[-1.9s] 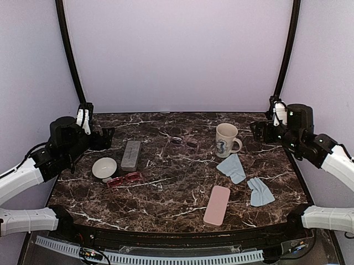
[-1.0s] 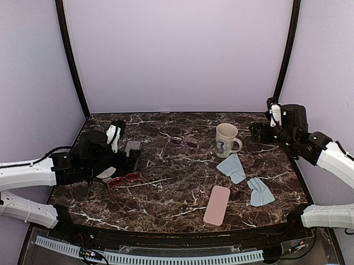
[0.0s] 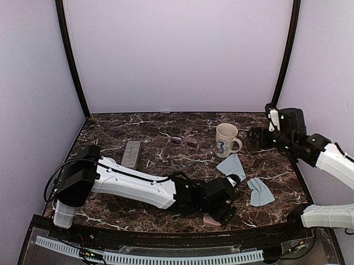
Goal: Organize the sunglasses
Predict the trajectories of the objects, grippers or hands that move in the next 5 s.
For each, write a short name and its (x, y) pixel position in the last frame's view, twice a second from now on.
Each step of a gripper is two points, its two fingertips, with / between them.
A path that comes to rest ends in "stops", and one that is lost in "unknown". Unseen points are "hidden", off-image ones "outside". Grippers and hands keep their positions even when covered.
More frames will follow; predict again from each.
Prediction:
pink glasses case: (217, 205) (217, 205) (215, 204) (212, 201) (210, 199) (203, 200) (197, 200) (197, 200) (197, 200) (198, 200) (201, 198)
robot's left gripper: (214, 195)/(233, 211) (213, 195)/(231, 212) (205, 196)/(223, 212) (191, 195)/(207, 212) (195, 197)/(206, 212) (190, 197)/(200, 212) (182, 197)/(193, 212) (183, 196)/(196, 216) (185, 195)/(196, 214) (186, 196)/(195, 211) (190, 194)/(199, 208)
robot's right gripper: (247, 133)/(269, 132) (246, 134)/(267, 133) (244, 135)/(265, 135) (241, 139)/(262, 139) (241, 141)/(261, 141) (238, 144)/(258, 142) (234, 147)/(254, 144) (231, 150)/(251, 147) (237, 146)/(257, 143) (239, 144)/(260, 141) (234, 140)/(254, 137)

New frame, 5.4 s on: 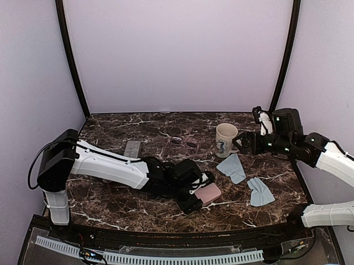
pink glasses case: (202, 197) (201, 187) (199, 176) (199, 168) (201, 162) (203, 160) (203, 160) (203, 159) (201, 162) (199, 164) (196, 166)
robot's left gripper: (190, 193)/(200, 208) (192, 190)/(204, 205) (189, 176)/(203, 185) (189, 169)/(201, 174) (195, 164)/(204, 167) (195, 163)/(203, 165) (195, 164)/(202, 165) (196, 162)/(202, 164) (195, 163)/(201, 165) (190, 166)/(197, 169) (187, 168)/(195, 170)
robot's right gripper: (233, 141)/(252, 139) (232, 160)/(247, 157) (224, 162)/(236, 159) (210, 162)/(218, 159) (210, 159)/(213, 153) (211, 157)/(212, 151) (210, 156)/(211, 151) (211, 155)/(210, 151) (211, 156)/(210, 153) (208, 161)/(209, 159) (208, 165)/(210, 165)

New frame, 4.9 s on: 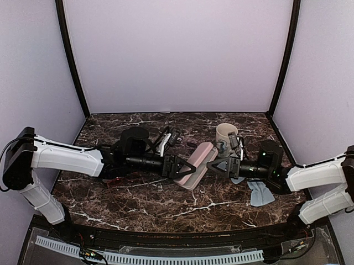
pink glasses case: (196, 166) (196, 168) (198, 168) (196, 176) (198, 189) (200, 196) (202, 196) (201, 195) (200, 194) stops
robot's left gripper: (187, 167)/(195, 170) (186, 168)/(194, 171) (188, 167)/(195, 171) (187, 173)/(196, 176) (188, 189)/(195, 190) (193, 191)/(198, 188) (194, 190)/(199, 187) (193, 190)/(199, 187) (191, 191)/(198, 187) (189, 187)/(198, 187) (184, 185)/(195, 188)
robot's right gripper: (208, 165)/(210, 164) (209, 169)/(212, 169) (211, 170)/(215, 170) (221, 162)/(228, 161) (223, 166)/(231, 166) (223, 166)/(231, 166) (222, 167)/(230, 167) (223, 171)/(231, 171) (223, 174)/(231, 175) (223, 177)/(231, 177) (234, 174)/(246, 176)

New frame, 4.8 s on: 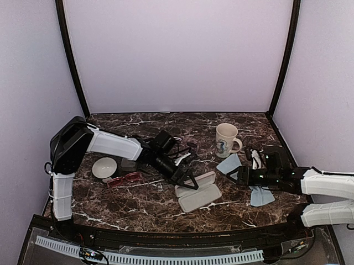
creased light blue cloth: (261, 192) (261, 192) (261, 192) (261, 192) hidden hidden (228, 210) (223, 210) (218, 209) stops
robot's left gripper: (186, 186)/(197, 188) (185, 178)/(197, 185) (181, 169)/(195, 182) (179, 162)/(194, 176) (178, 162)/(194, 176) (176, 161)/(191, 175) (194, 170)/(201, 190) (209, 181)/(209, 205) (207, 189)/(214, 213) (203, 187)/(214, 211) (206, 188)/(217, 212)
robot's right gripper: (227, 175)/(238, 176) (239, 177)/(251, 180) (244, 191)/(254, 193) (246, 200)/(255, 200) (247, 202)/(250, 202) (240, 201)/(240, 201) (232, 202)/(232, 202) (226, 200)/(226, 200) (223, 197)/(223, 197) stops

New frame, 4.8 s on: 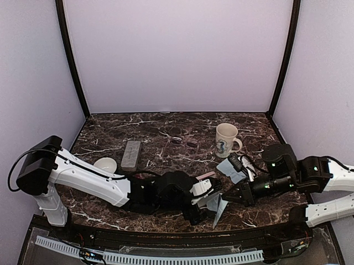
robot's left gripper: (205, 188)/(215, 213) (208, 187)/(219, 211) (205, 186)/(218, 208) (207, 188)/(221, 211) (207, 183)/(224, 202) (202, 185)/(218, 204) (201, 185)/(214, 201) (200, 184)/(213, 200) (198, 184)/(211, 198) (196, 186)/(209, 198) (199, 190)/(208, 198)

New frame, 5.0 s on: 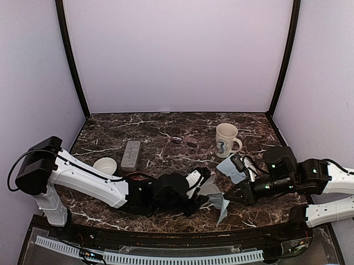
creased light blue cloth: (219, 205) (219, 205) (218, 205) (215, 205) (206, 210) (188, 214) (179, 213) (178, 211) (177, 211) (177, 208) (176, 202)
robot's left gripper: (199, 190)/(208, 198) (200, 191)/(207, 198) (202, 194)/(206, 198) (205, 198)/(205, 199) (198, 200)/(198, 201) (174, 207)/(174, 207) (165, 205)/(165, 205) (165, 200)/(166, 200) (166, 199)/(166, 200) (167, 197)/(168, 197) (168, 194)/(168, 194)
robot's right gripper: (225, 196)/(225, 196) (225, 196)/(225, 196) (225, 196)/(225, 196) (224, 196)/(225, 196) (218, 201)/(218, 201) (201, 204)/(202, 204) (192, 197)/(192, 197) (191, 195)/(191, 195) (189, 198)/(189, 198) (189, 194)/(190, 193) (189, 187)/(190, 187)

